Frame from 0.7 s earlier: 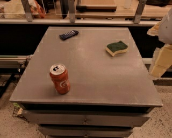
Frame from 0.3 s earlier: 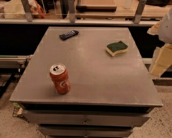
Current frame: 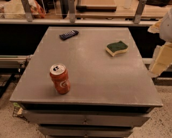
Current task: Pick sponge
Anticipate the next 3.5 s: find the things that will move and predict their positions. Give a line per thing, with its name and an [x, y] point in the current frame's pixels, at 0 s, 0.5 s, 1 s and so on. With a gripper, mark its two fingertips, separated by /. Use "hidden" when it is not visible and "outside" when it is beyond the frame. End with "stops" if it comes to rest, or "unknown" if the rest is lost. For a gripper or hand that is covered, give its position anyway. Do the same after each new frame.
green and yellow sponge: [117, 49] [117, 49] [117, 49] [117, 49] [117, 49] [117, 48] [116, 47] [118, 45]
robot gripper: [152, 75]/[149, 30] [138, 59]/[140, 23] [128, 51]/[133, 23] [122, 51]/[127, 26] [120, 53]/[125, 30] [117, 54]/[120, 36] [114, 53]/[117, 40] [115, 51]/[118, 39]

